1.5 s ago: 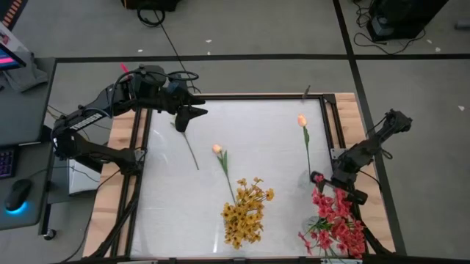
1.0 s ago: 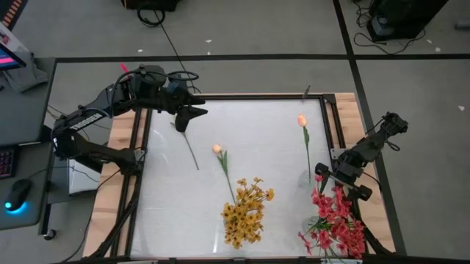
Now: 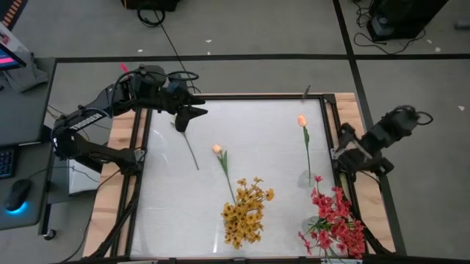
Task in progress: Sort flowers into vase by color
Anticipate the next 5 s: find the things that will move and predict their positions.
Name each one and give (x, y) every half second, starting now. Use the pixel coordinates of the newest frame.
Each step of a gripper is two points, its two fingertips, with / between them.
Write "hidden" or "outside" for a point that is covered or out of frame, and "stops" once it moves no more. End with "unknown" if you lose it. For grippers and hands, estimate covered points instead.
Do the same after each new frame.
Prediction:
robot's left gripper: (205, 103)/(207, 112) (205, 103)/(207, 112) (205, 102)/(208, 111) (208, 96)/(211, 104) (199, 119)/(201, 128) (202, 125)/(208, 130) (185, 122)/(194, 124) (178, 125)/(187, 125) (181, 138)/(189, 135) stops
robot's right gripper: (351, 171)/(334, 154) (351, 118)/(345, 101) (348, 97)/(349, 86) stops

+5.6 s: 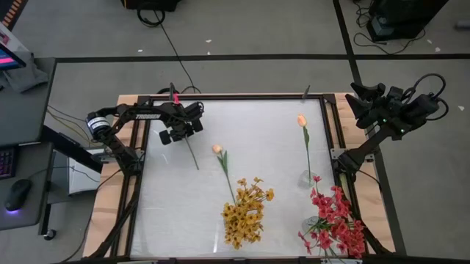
peach tulip with green stem: (184, 137) (184, 137) (184, 137) (184, 137) (187, 135) (191, 131) (195, 127) (209, 113) (226, 98) (242, 87) (257, 96)
robot's left gripper: (182, 139)/(187, 137) (183, 141)/(187, 139) (183, 141)/(187, 139) (184, 141)/(186, 140) (186, 139)/(187, 139) (188, 139)/(189, 139) (195, 131)/(195, 131) (208, 115)/(208, 115) (224, 96)/(224, 96) (242, 89)/(242, 89) (258, 94)/(258, 94)

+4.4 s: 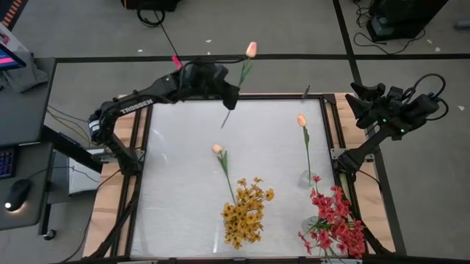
peach tulip with green stem: (239, 85) (254, 94) (269, 103) (283, 116) (296, 134) (301, 145) (301, 150) (303, 153) (306, 155) (307, 152) (303, 137)
robot's left gripper: (238, 89)/(238, 89) (256, 91)/(256, 91) (265, 105)/(265, 105) (283, 124)/(283, 124) (298, 142)/(298, 142) (302, 152)/(302, 152) (303, 156)/(303, 156) (307, 161)/(307, 161) (309, 161)/(309, 161) (309, 161)/(309, 161) (300, 144)/(300, 144)

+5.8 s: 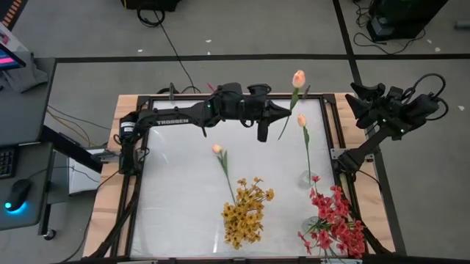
robot's right gripper: (345, 96)/(350, 84) (345, 96)/(350, 84) (346, 98)/(348, 86) (337, 107)/(340, 92) (328, 129)/(326, 114) (311, 126)/(311, 113) (294, 120)/(294, 107) (292, 116)/(291, 107) (289, 116)/(288, 109) (289, 114)/(288, 112) (295, 115)/(294, 114)

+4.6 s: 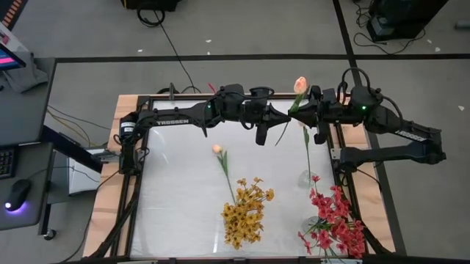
peach tulip with green stem: (292, 111) (302, 110) (314, 111) (321, 111) (321, 111) (322, 117) (326, 127) (335, 139) stops
robot's left gripper: (290, 119)/(290, 119) (289, 119)/(289, 119) (279, 122)/(280, 128) (240, 137)/(240, 144) (238, 119)/(238, 126) (233, 131)/(232, 138) stops
robot's right gripper: (289, 114)/(289, 112) (297, 115)/(297, 114) (309, 114)/(308, 113) (316, 114)/(316, 113) (317, 113)/(316, 112) (317, 118)/(317, 117) (321, 131)/(321, 129) (333, 144)/(332, 143) (336, 149)/(335, 148) (334, 145)/(334, 144) (332, 142)/(332, 140)

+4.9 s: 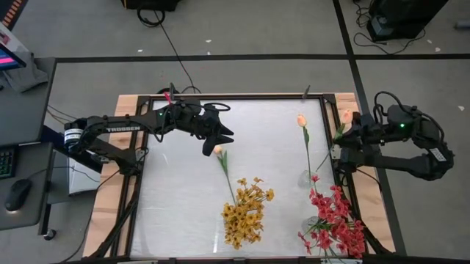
robot's right gripper: (332, 143)/(332, 141) (327, 140)/(327, 139) (332, 139)/(332, 138) (342, 145)/(341, 144) (341, 147)/(340, 145) (332, 148)/(332, 147) (331, 148)/(331, 147) (331, 150)/(331, 149) stops

